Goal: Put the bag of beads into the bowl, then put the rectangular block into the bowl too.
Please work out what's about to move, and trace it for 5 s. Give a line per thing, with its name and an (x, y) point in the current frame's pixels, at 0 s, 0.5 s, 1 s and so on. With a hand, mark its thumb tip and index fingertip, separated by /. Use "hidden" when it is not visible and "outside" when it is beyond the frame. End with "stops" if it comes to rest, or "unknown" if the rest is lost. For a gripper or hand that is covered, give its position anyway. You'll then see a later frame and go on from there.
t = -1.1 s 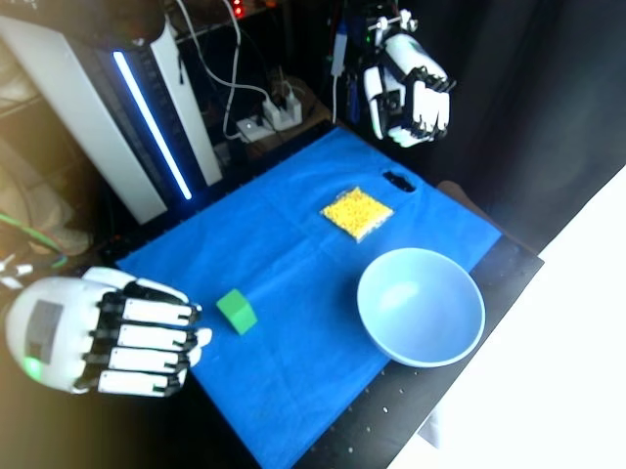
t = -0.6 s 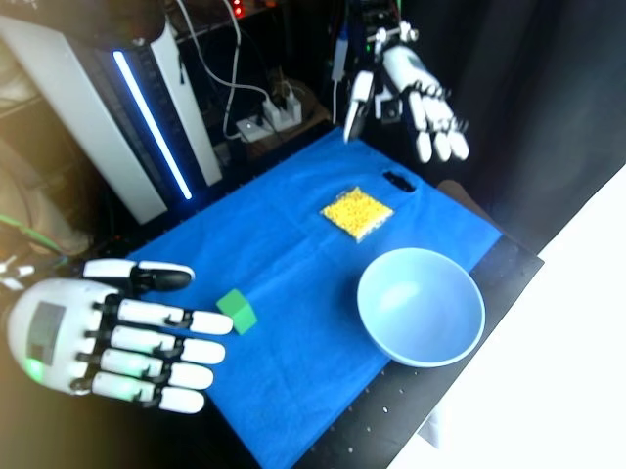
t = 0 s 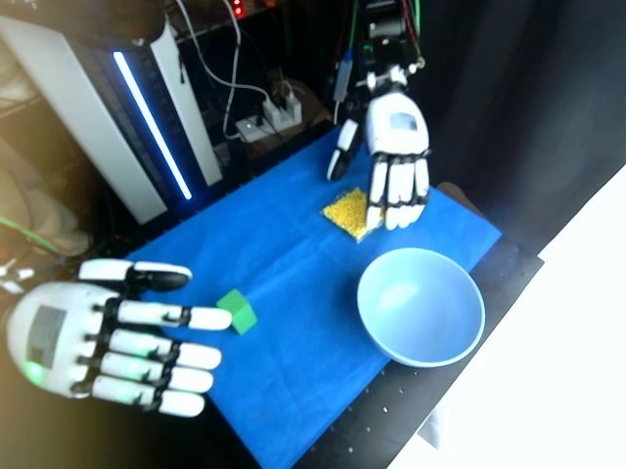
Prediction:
bag of yellow beads: (357, 213) (365, 198) (372, 183) (390, 175) (428, 210) (434, 266) (407, 306) (402, 314) stops
left robot hand: (190, 277)/(231, 320) (188, 277)/(230, 322) (186, 278)/(230, 325) (187, 279)/(233, 325) (193, 280)/(241, 322) (201, 279)/(250, 315) (202, 274)/(251, 310) (203, 264)/(257, 281) (220, 266)/(286, 278) (234, 275)/(303, 294) (237, 293)/(292, 314)
right robot hand: (332, 178)/(372, 228) (346, 173)/(378, 211) (360, 169)/(385, 195) (383, 164)/(404, 190) (418, 195)/(450, 228) (420, 226)/(477, 264) (392, 205)/(488, 241) (357, 157)/(441, 173) (331, 135)/(406, 148) (323, 138)/(400, 149) (321, 139)/(397, 154)

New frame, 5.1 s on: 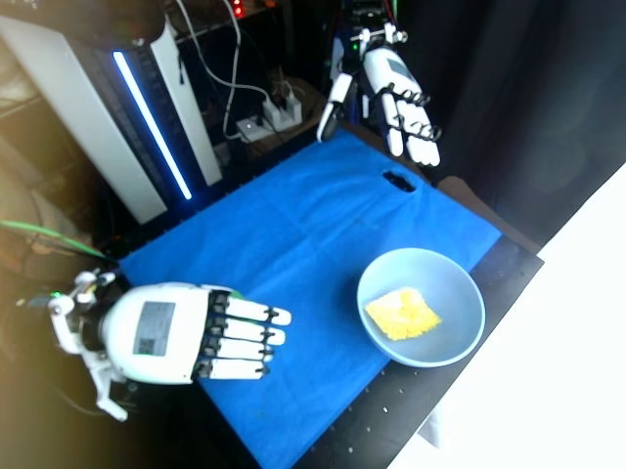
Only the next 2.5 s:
green rectangular block: (237, 312) (238, 314) (245, 309) (303, 261) hidden hidden
left robot hand: (238, 296)/(290, 319) (233, 302)/(269, 321) (236, 296)/(269, 311) (294, 242)/(330, 249) (347, 227)/(416, 236) (398, 237)/(520, 258)

